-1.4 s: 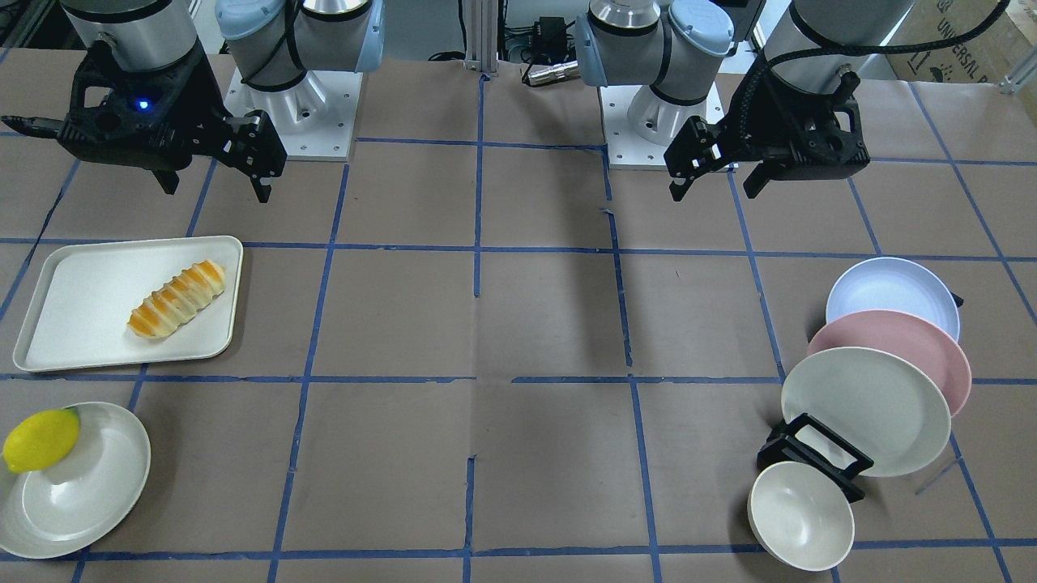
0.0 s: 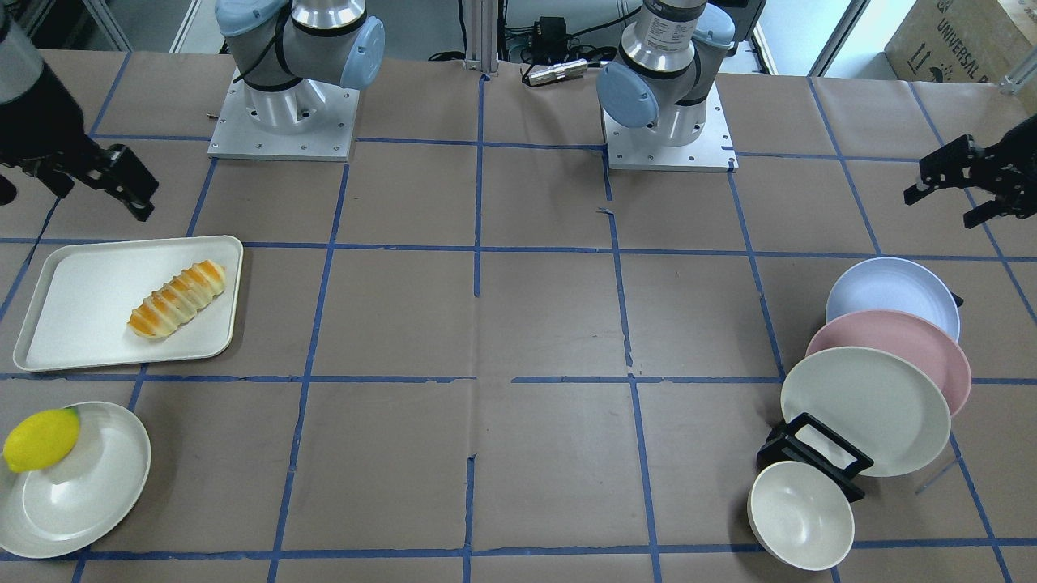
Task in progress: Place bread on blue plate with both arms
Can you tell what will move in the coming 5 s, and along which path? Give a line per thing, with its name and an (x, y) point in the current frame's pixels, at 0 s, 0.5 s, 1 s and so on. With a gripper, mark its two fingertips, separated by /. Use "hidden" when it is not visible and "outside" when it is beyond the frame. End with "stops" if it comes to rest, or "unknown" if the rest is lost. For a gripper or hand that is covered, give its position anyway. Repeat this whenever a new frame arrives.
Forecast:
blue plate: (893, 309) (893, 309) (893, 309) (893, 309) (894, 308) (903, 294) (912, 280) (902, 228) (860, 191) (693, 252) (526, 314)
robot's left gripper: (962, 223)/(906, 202) (1019, 285)/(970, 264) (1001, 352)/(959, 329) (977, 366)/(937, 343) (961, 365)/(925, 343) (941, 353)/(932, 349) (965, 319)/(962, 317) (987, 238)/(983, 236) (921, 220)/(917, 218) (741, 287)/(737, 286) (575, 323)/(571, 323)
robot's right gripper: (150, 213)/(76, 192) (103, 213)/(38, 185) (72, 212)/(10, 174) (89, 249)/(40, 209) (123, 273)/(79, 239) (130, 308)/(87, 275) (163, 330)/(123, 300) (182, 325)/(143, 296) (193, 319)/(154, 291) (191, 318)/(161, 297) (182, 312)/(178, 309)

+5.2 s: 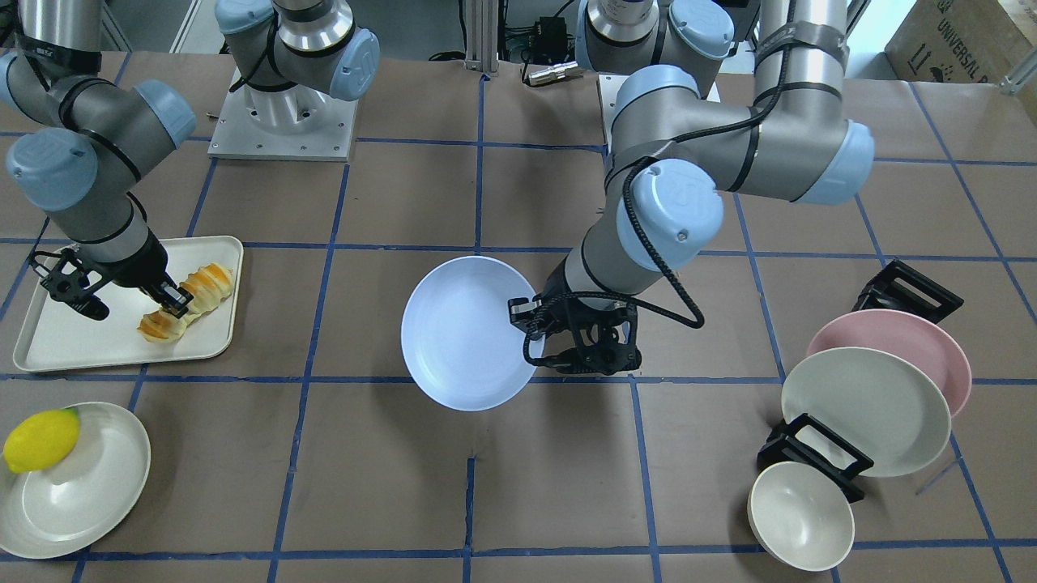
striped bread loaf: (185, 303) (220, 302) (256, 302) (319, 314) (392, 334) (457, 359) (474, 373) stops
blue plate: (472, 334) (474, 343) (477, 353) stops
robot's left gripper: (542, 331)/(538, 331) (521, 341)/(515, 341) (577, 345)/(527, 346) (698, 334)/(635, 325) (836, 248)/(767, 236) (858, 186)/(786, 174) (841, 178)/(771, 170) (825, 177)/(757, 170) (796, 180)/(730, 173) (724, 219)/(657, 215) (706, 262)/(637, 255)
robot's right gripper: (181, 311)/(176, 308) (176, 296)/(171, 293) (231, 298)/(226, 297) (325, 319)/(319, 319) (419, 338)/(413, 339) (463, 358)/(458, 359) (478, 358)/(459, 363) (502, 347)/(447, 362) (501, 332)/(436, 348) (431, 347)/(350, 358) (288, 271)/(195, 274)

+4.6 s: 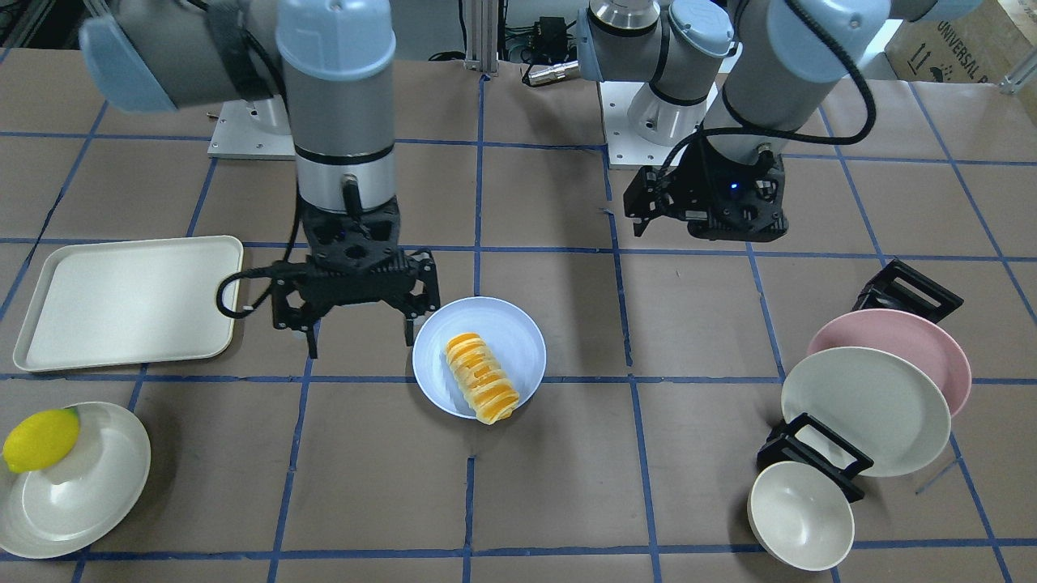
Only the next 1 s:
robot's left gripper: (709, 232)/(642, 229) (725, 264)/(657, 256) (786, 206)/(714, 199)
robot's right gripper: (405, 338)/(320, 348) (274, 262)/(181, 263) (280, 188)/(195, 190)

